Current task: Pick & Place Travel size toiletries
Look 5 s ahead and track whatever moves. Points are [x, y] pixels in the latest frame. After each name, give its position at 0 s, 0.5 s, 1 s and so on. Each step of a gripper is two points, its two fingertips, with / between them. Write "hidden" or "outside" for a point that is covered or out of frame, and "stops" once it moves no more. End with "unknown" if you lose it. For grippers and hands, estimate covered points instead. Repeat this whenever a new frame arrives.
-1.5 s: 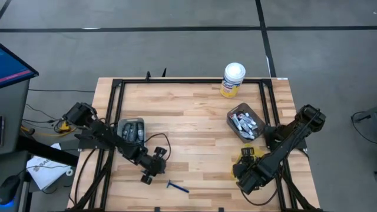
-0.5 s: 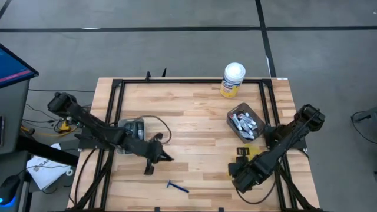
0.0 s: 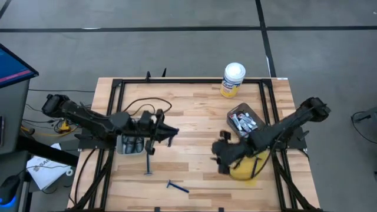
blue disposable razor: [171, 138] [174, 136] [176, 133] [178, 131] [178, 129] [178, 128] [179, 130] [186, 130] [195, 128] hidden hidden
robot's left gripper: [177, 132]/[177, 133] [179, 130]/[179, 131] [183, 124]/[183, 125] [183, 124]/[183, 125] [182, 121]/[182, 122] [182, 121]/[182, 122] [183, 119]/[182, 125] [185, 120]/[183, 133] [186, 128]/[184, 139] [186, 130]/[184, 141] [186, 132]/[184, 142]
robot's right gripper: [211, 159]/[212, 150] [191, 122]/[193, 113] [180, 127]/[181, 118] [178, 123]/[179, 114] [178, 122]/[178, 115] [178, 120]/[178, 118] [178, 121]/[178, 119] [182, 120]/[182, 119] [207, 135]/[207, 134] [236, 162]/[236, 161] [242, 170]/[242, 168]

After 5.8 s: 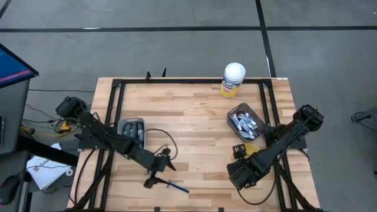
blue disposable razor: [177, 187] [177, 187] [177, 187] hidden hidden hidden [169, 112] [169, 115] [174, 112] [179, 108] [194, 104]
robot's left gripper: [174, 171]/[168, 184] [186, 182]/[179, 194] [188, 187]/[184, 197] [186, 187]/[186, 188] [194, 147]/[194, 148] [179, 104]/[179, 105] [174, 101]/[174, 102] [173, 107]/[173, 108] [175, 110]/[174, 111] [176, 109]/[175, 110] [178, 110]/[175, 120]
robot's right gripper: [240, 171]/[236, 159] [235, 173]/[233, 160] [236, 173]/[233, 160] [234, 170]/[232, 158] [221, 153]/[223, 139] [204, 132]/[207, 117] [188, 118]/[191, 104] [168, 120]/[170, 105] [167, 119]/[167, 108] [168, 112]/[168, 111] [190, 105]/[190, 103]

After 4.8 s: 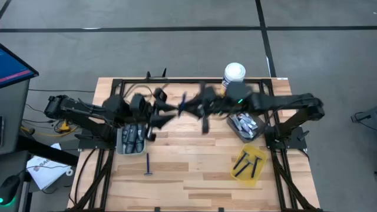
blue disposable razor: [182, 105] [225, 114] [244, 154] [243, 160] [242, 165] hidden hidden hidden hidden hidden hidden
robot's left gripper: [176, 108]/[174, 114] [179, 121]/[177, 133] [171, 135]/[172, 145] [167, 147]/[168, 155] [161, 160]/[162, 168] [154, 178]/[153, 188] [159, 170]/[158, 180] [154, 167]/[154, 178] [150, 172]/[150, 180] [150, 176]/[150, 176] [168, 170]/[168, 171]
robot's right gripper: [177, 107]/[177, 105] [224, 116]/[224, 115] [248, 154]/[248, 153] [252, 159]/[252, 158] [253, 165]/[250, 158] [252, 167]/[249, 156] [250, 167]/[247, 156] [248, 166]/[246, 156] [247, 165]/[245, 154] stops

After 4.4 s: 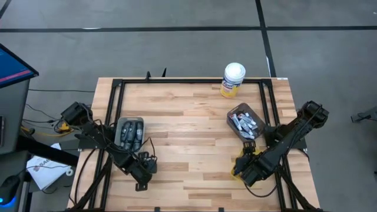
robot's left gripper: [150, 175]/[150, 177] [163, 176]/[163, 176] [157, 157]/[158, 160] [155, 157]/[160, 163] [149, 160]/[150, 162] [147, 169]/[147, 169] [149, 167]/[150, 167] [148, 167]/[152, 170] [144, 165]/[152, 171] [147, 167]/[152, 170] [151, 169]/[152, 169]

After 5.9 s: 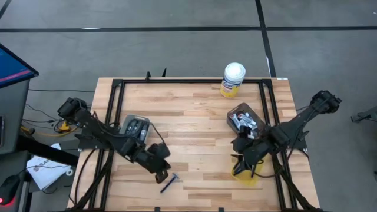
blue razor with gray head: [170, 183] [170, 183] [170, 183] [171, 179] [176, 164] [184, 148] [191, 133] [197, 120] [204, 119] [223, 130] [237, 148]
robot's left gripper: [169, 166]/[170, 167] [167, 182]/[169, 188] [162, 185]/[165, 190] [163, 183]/[164, 184] [172, 169]/[172, 169] [184, 144]/[184, 144] [191, 125]/[191, 125] [196, 124]/[196, 125] [196, 123]/[197, 125] [175, 131]/[177, 134] [164, 133]/[165, 135]
robot's right gripper: [231, 155]/[231, 143] [231, 159]/[231, 147] [228, 155]/[229, 144] [228, 153]/[228, 142] [222, 156]/[222, 144] [201, 141]/[203, 130] [195, 129]/[196, 118] [194, 125]/[194, 117] [195, 119]/[195, 118] [226, 127]/[226, 126] [244, 159]/[244, 158]

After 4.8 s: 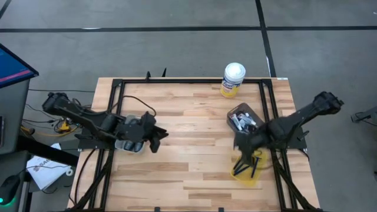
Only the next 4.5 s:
blue razor with gray head: [237, 148] hidden [246, 163] stops
robot's left gripper: [167, 131]/[168, 134] [162, 136]/[163, 139] [138, 122]/[136, 125] [98, 107]/[94, 111] [96, 114]/[92, 118] [114, 128]/[111, 132] [124, 138]/[121, 142] [132, 144]/[129, 147] [140, 148]/[137, 152] [140, 148]/[137, 151]
robot's right gripper: [238, 147]/[238, 146] [248, 167]/[247, 162] [245, 158]/[243, 145] [270, 101]/[269, 96] [292, 99]/[286, 89] [273, 114]/[269, 102] [249, 132]/[247, 120] [244, 140]/[240, 129] [243, 140]/[240, 129] [241, 142]/[238, 131]

